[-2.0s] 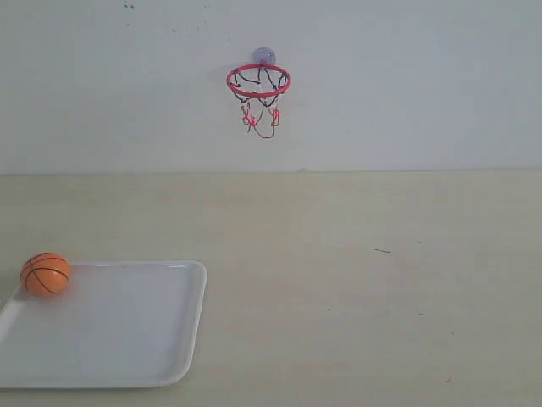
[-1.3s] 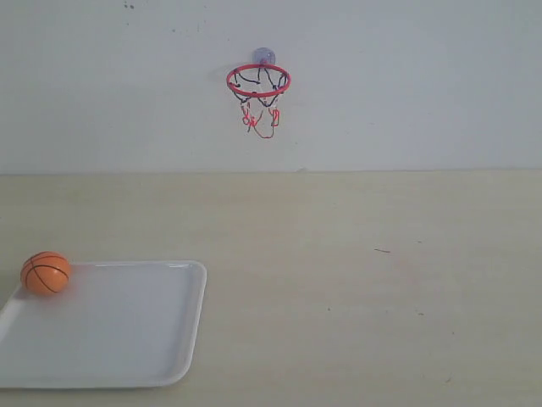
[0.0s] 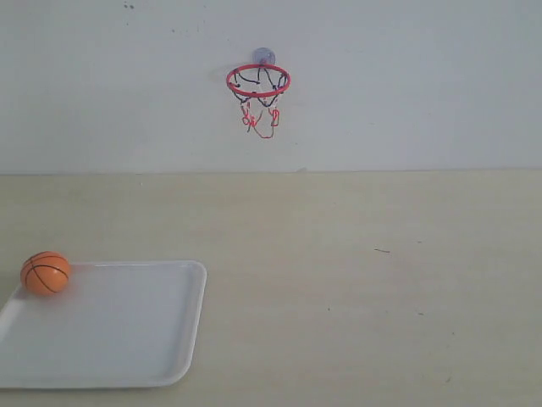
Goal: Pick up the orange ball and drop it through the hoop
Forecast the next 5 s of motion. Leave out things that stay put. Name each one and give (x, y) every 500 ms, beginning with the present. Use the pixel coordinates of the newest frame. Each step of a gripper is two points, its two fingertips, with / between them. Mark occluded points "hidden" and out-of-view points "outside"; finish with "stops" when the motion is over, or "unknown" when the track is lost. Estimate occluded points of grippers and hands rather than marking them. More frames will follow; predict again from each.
small orange basketball: (45, 274) (45, 274) (45, 274) (45, 274) (45, 274) (51, 264) (77, 208) (114, 134) (174, 23) (221, 42) (240, 45)
black robot gripper: outside outside outside (65, 261)/(3, 257) (72, 281)/(15, 278) (72, 273)/(28, 271) (97, 213)/(62, 213) (133, 134)/(108, 136) (190, 14)/(180, 19) (238, 36)/(226, 40) (257, 41)/(244, 43)

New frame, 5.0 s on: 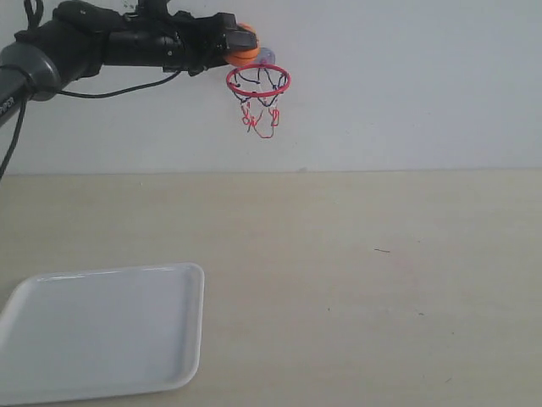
small orange basketball: (240, 45) (257, 80) (274, 115) (289, 147) (298, 171) (307, 194) (305, 211) (277, 208) (254, 201) (248, 194) (257, 196)
black robot gripper: (257, 41)/(244, 43) (250, 42)/(250, 46) (243, 43)/(255, 49) (234, 51)/(254, 58) (212, 88)/(226, 91) (190, 126)/(198, 124) (174, 195)/(178, 189) (160, 309)/(163, 302) (136, 329)/(138, 322) (91, 287)/(91, 281) outside

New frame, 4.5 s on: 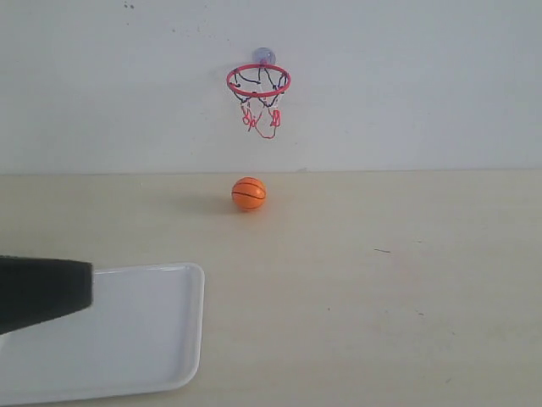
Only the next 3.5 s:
small orange basketball: (248, 194) (257, 196) (267, 198) (276, 199) stops

